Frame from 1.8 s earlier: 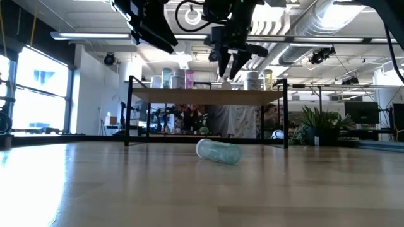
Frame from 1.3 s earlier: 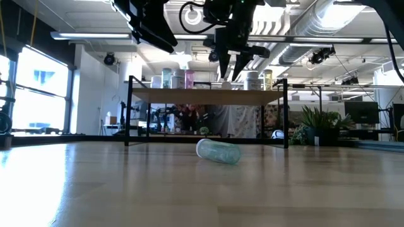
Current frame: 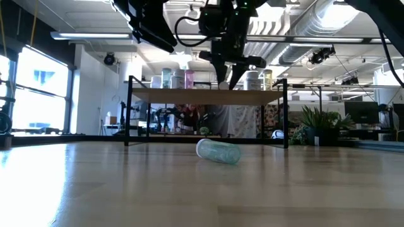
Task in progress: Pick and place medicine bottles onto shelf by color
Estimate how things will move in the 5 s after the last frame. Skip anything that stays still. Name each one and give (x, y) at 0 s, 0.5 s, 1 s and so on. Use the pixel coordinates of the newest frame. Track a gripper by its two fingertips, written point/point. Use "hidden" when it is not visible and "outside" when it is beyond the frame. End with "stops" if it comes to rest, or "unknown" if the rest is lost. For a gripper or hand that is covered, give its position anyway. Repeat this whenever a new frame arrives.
yellow pill bottle: (224, 86) (224, 75) (226, 57) (229, 26) (245, 6) (257, 8) (235, 34) (222, 53) (219, 66) (216, 79) (216, 79)
robot's left gripper: (174, 51)/(176, 46) (174, 51)/(176, 46) (176, 50)/(180, 45) (182, 39)/(186, 34) (176, 3)/outside outside outside outside outside outside outside
robot's right gripper: (229, 92)/(221, 90) (226, 89)/(222, 88) (224, 59)/(222, 58) (222, 24)/(223, 25) outside/(238, 0) (253, 5)/(256, 7) (230, 28)/(234, 31) (219, 47)/(222, 51) (210, 58)/(214, 60) (211, 73)/(216, 75) (212, 78)/(218, 79)

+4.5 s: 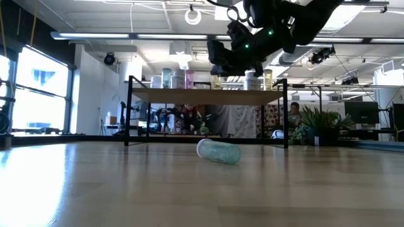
robot's left gripper: outside outside outside (155, 1)/outside (148, 12)/(147, 5) (147, 13)/(147, 5) (147, 14)/(148, 4) (146, 15)/(148, 4) (146, 15)/(148, 4) (142, 19)/(145, 8) (142, 19)/(145, 8)
robot's right gripper: (211, 73)/(216, 75) (212, 78)/(218, 79) (207, 72)/(216, 74) (202, 53)/(212, 55) (202, 34)/(212, 42) (236, 28)/(247, 41) outside/(305, 21) outside outside outside outside

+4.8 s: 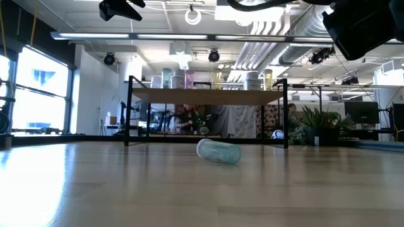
pink pill bottle: hidden hidden hidden (232, 33) (224, 28) (238, 44) (244, 60) (246, 75) (248, 80) stops
robot's left gripper: (142, 19)/(145, 8) (142, 19)/(145, 8) (142, 20)/(145, 9) (141, 22)/(145, 13) (142, 21)/(145, 13) (142, 21)/(145, 13) (146, 23)/(149, 14) (158, 32)/(163, 25) stops
robot's right gripper: outside outside (372, 58)/(376, 70) (241, 27)/(248, 36) (221, 20)/(227, 25) (238, 41)/(243, 43) (244, 60)/(248, 63) (244, 72)/(247, 74) (246, 78)/(248, 79) stops

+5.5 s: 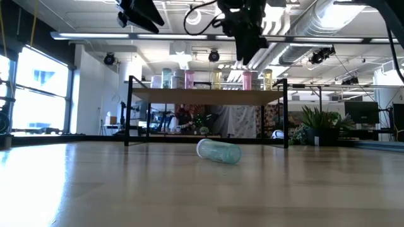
teal pill bottle: (218, 151) (218, 151) (218, 151) (218, 151) (218, 151) (218, 151) (215, 133) (211, 115) (207, 97) (196, 66) (184, 36)
robot's left gripper: (159, 32)/(164, 25) (148, 21)/(153, 19) (144, 15)/(147, 11) (141, 19)/(144, 13) (137, 24)/(140, 17) (137, 24)/(140, 18) (137, 25)/(140, 18) (137, 25)/(140, 18) (133, 19)/(136, 13) stops
robot's right gripper: (240, 62)/(245, 66) (228, 42)/(236, 49) (210, 39)/(223, 51) (197, 68)/(215, 80) (193, 116)/(215, 122) (198, 143)/(218, 143) (200, 152)/(219, 151) (207, 151)/(215, 151) (196, 101)/(203, 103) (187, 52)/(193, 55) (179, 31)/(184, 34)

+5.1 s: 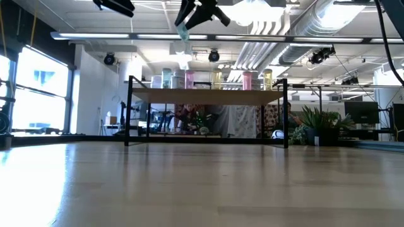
teal pill bottle: (182, 30) hidden hidden hidden hidden hidden (155, 3) (162, 4) (169, 4) (177, 5) (179, 5)
robot's left gripper: (134, 16)/(135, 11) (138, 9)/(138, 1) outside outside outside outside (162, 1)/outside (173, 16)/(173, 13) (181, 14)/(182, 12) (184, 9)/(184, 6) (183, 9)/(184, 6)
robot's right gripper: (178, 27)/(183, 31) outside/(174, 1) outside outside outside outside outside outside outside outside/(184, 2) outside/(183, 0)

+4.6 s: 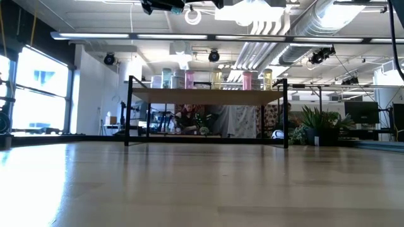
teal pill bottle: (179, 5) (179, 5) (179, 5) (179, 5) (179, 5) (195, 9) (206, 38) (211, 64) (210, 80) (213, 83) (213, 83)
robot's left gripper: (184, 9)/(184, 7) (183, 9)/(184, 6) (183, 9)/(184, 6) (184, 9)/(185, 6) (184, 9)/(185, 5) (178, 13)/(182, 8) (175, 18)/(180, 14) (172, 23)/(178, 19) stops
robot's right gripper: outside/(184, 2) outside/(183, 1) outside/(184, 2) outside outside outside/(197, 4) (214, 21)/(217, 25) (206, 58)/(209, 61) (206, 78)/(209, 80) (210, 82)/(213, 83) (210, 81)/(215, 83)

